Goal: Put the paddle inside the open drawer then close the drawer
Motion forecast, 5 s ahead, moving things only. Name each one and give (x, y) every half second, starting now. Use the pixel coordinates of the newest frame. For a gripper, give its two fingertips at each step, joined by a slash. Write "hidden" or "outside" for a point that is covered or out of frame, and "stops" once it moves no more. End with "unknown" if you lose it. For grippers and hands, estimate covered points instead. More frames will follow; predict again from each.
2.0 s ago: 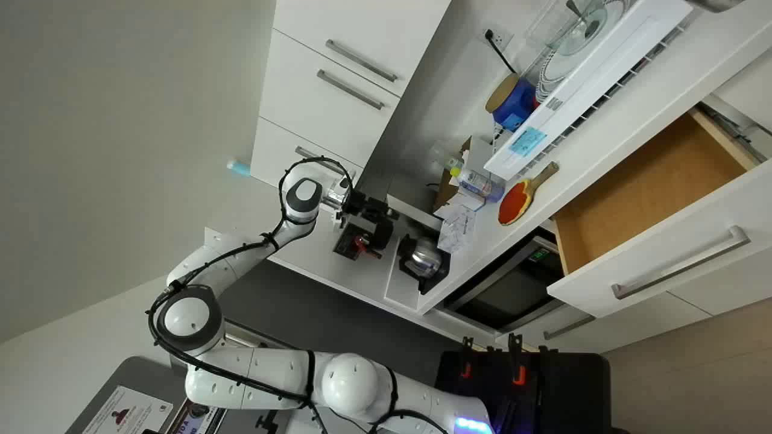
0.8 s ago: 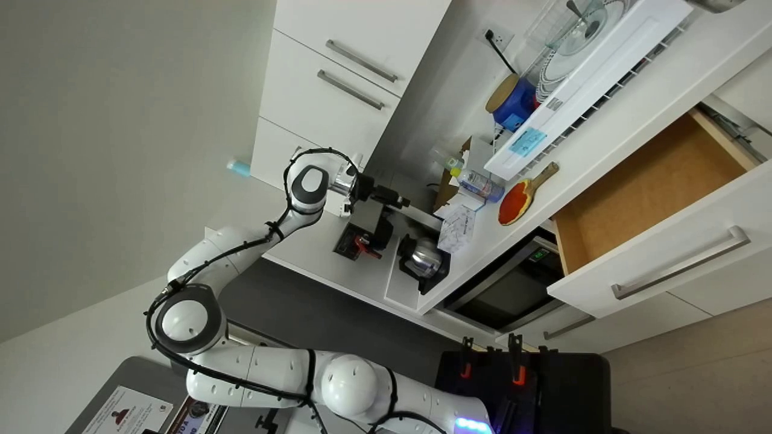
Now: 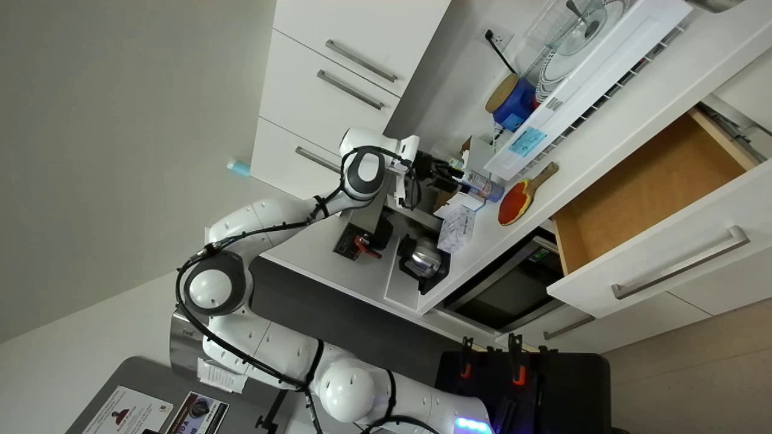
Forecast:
gripper: (468, 188)/(461, 176) (497, 190)/(491, 174) (499, 191)/(493, 174) (517, 190)/(511, 172) (533, 189)/(526, 171) (538, 187)/(531, 170) (545, 187)/(540, 174) (544, 180)/(542, 175) (542, 182)/(540, 177) (539, 178)/(538, 173) (556, 176)/(554, 170)

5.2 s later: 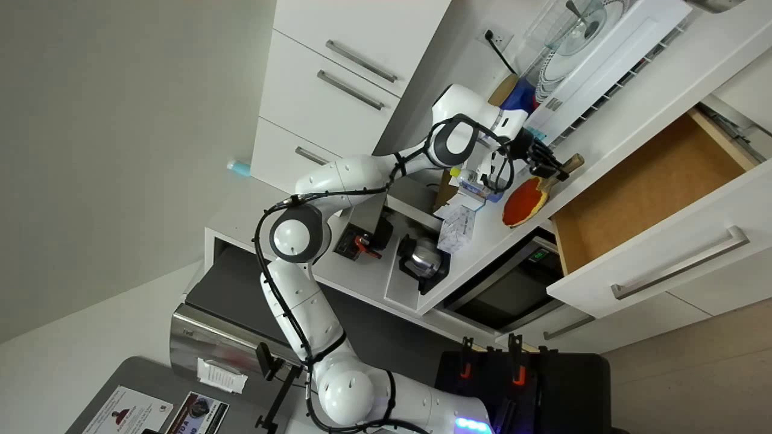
red paddle with wooden handle: (534, 195) (558, 207) (595, 216) (609, 219) (623, 222) (635, 224) stops
gripper: (566, 177)/(564, 170) (593, 187)/(591, 181) (631, 195)/(628, 187) (650, 209)/(647, 200) (657, 203)/(654, 195) (661, 207)/(656, 191) (645, 198)/(631, 173) (583, 176)/(566, 155) (566, 195)/(542, 172) (585, 238)/(557, 211) (586, 240)/(563, 216)

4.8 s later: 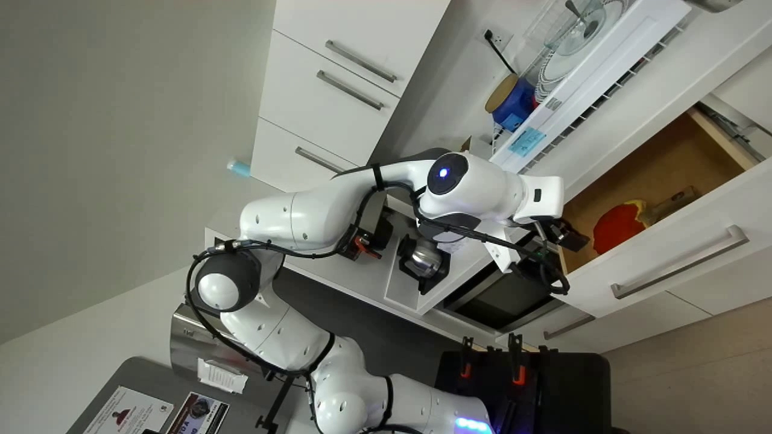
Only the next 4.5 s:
red paddle with wooden handle: (635, 223) (635, 223) (635, 223) (635, 223) (634, 222) (627, 213) (610, 188) (598, 169) hidden hidden
white wooden drawer with metal handle: (667, 217) (667, 217) (667, 217) (667, 217) (667, 216) (662, 208) (648, 188) (635, 169) (630, 162) (630, 162)
gripper: (585, 241)/(557, 213) (597, 245)/(582, 228) (621, 259)/(621, 258) (650, 271)/(649, 271) (648, 274)/(647, 273) (637, 261)/(636, 260) (608, 238)/(608, 238) (594, 219)/(594, 219) (599, 215)/(599, 215) (575, 216)/(575, 216)

